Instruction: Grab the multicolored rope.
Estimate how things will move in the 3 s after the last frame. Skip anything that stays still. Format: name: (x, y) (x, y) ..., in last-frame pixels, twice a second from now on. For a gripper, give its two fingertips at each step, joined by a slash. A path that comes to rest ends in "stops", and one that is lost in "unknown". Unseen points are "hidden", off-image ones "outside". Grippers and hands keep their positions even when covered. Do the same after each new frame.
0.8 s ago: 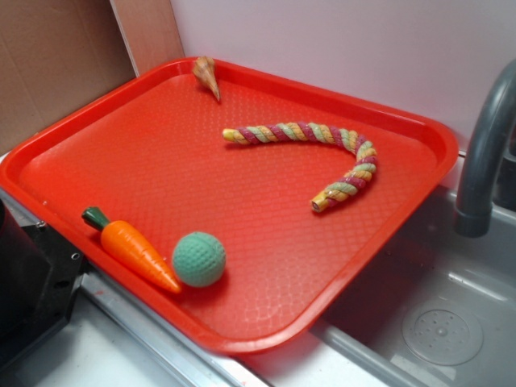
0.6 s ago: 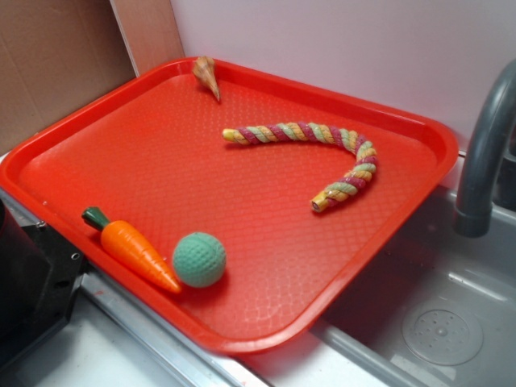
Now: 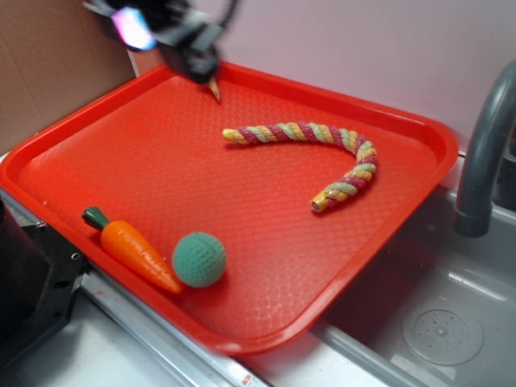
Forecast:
multicolored rope: (321, 140) (321, 140) (321, 140) (321, 140) (321, 140) (316, 140) (260, 97)
robot's right gripper: (145, 61)/(193, 83) (229, 109)/(279, 130) (246, 123)/(296, 147) (299, 171)/(345, 203) (320, 200)/(349, 225) (324, 206)/(342, 219) (222, 94)/(243, 101)

